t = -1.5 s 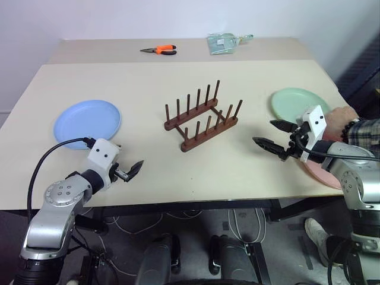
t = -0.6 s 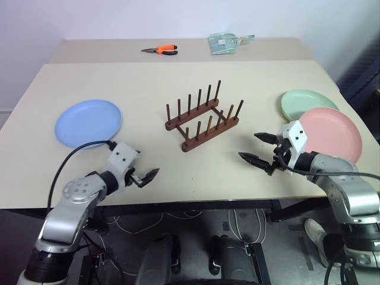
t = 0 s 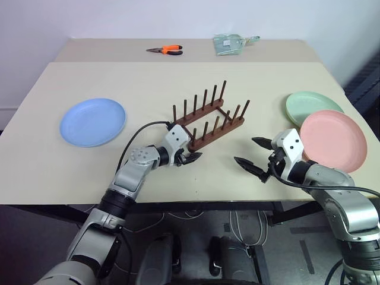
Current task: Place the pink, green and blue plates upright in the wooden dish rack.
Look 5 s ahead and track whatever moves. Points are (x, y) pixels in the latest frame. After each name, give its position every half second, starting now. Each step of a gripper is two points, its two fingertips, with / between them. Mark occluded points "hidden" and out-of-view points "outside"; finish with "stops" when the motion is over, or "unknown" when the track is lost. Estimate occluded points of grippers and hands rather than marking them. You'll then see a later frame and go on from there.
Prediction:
wooden dish rack: (210, 118) (211, 120) (213, 122) (208, 112) (209, 107) (209, 107) (208, 107) (212, 107) (210, 107) (209, 107) (207, 107)
pink plate: (333, 141) (332, 141) (330, 140) (325, 137) (327, 137) (327, 137) (317, 109) (254, 45) (243, 71) (242, 85) (237, 84)
green plate: (316, 112) (314, 111) (313, 111) (307, 110) (309, 110) (309, 110) (309, 110) (314, 112) (311, 111) (311, 111) (309, 101)
blue plate: (93, 122) (92, 123) (90, 123) (86, 125) (87, 125) (87, 125) (86, 125) (91, 123) (88, 124) (88, 124) (84, 126)
left gripper: (188, 142)/(202, 153) (190, 152)/(201, 162) (192, 161)/(199, 170) (188, 137)/(196, 141) (174, 134)/(182, 138) (191, 145)/(198, 152) stops
right gripper: (251, 139)/(234, 157) (248, 142)/(238, 153) (246, 145)/(242, 149) (239, 129)/(236, 132) (267, 134)/(262, 137) (300, 142)/(297, 149) (299, 125)/(296, 129) (254, 36)/(252, 37) (257, 51)/(252, 52) (302, 59)/(287, 63) (295, 107)/(293, 113)

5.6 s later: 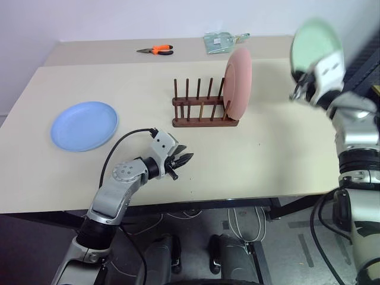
green plate: (317, 52) (233, 14) (208, 60) (211, 77) (214, 82) (214, 83) (214, 83) (212, 82) (210, 82) stops
blue plate: (84, 126) (85, 126) (86, 125) (85, 125) (86, 125) (92, 122) (114, 107) (149, 79) (145, 70) (156, 60) (173, 60)
left gripper: (186, 147)/(194, 153) (177, 142)/(183, 149) (164, 138)/(171, 145) (156, 132)/(168, 139) (97, 122)/(115, 121) (59, 135)/(63, 125) (82, 123)/(82, 115) (105, 88)/(109, 80) (34, 79)/(36, 68) (63, 111)/(71, 109) (126, 140)/(142, 143)
right gripper: (297, 71)/(294, 74) (245, 8)/(243, 8) (211, 41)/(209, 43) (214, 47)/(208, 51) (223, 37)/(206, 60) (209, 56)/(190, 92) (183, 100)/(174, 115) (157, 127)/(157, 105) (151, 110)/(151, 105) (156, 75)/(155, 74) (166, 48)/(164, 50)

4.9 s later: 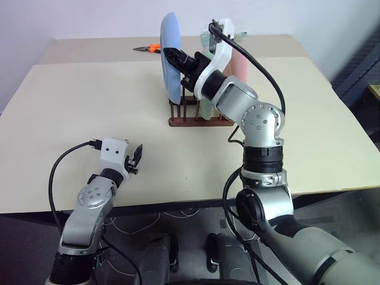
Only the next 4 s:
blue plate: (171, 58) (179, 67) (185, 80) (197, 90) (196, 90) (195, 90) (194, 86) stops
left gripper: (126, 140)/(142, 144) (129, 138)/(145, 142) (119, 136)/(147, 142) (122, 136)/(149, 144) (130, 135)/(155, 144) (131, 137)/(157, 145) (136, 137)/(161, 145) (136, 135)/(162, 143) (137, 134)/(163, 141)
right gripper: (165, 48)/(163, 49) (172, 49)/(170, 50) (195, 42)/(177, 68) (231, 90)/(215, 112) (221, 105)/(207, 124) (207, 93)/(192, 113) (207, 86)/(192, 107) (206, 89)/(193, 110) (204, 96)/(191, 115)

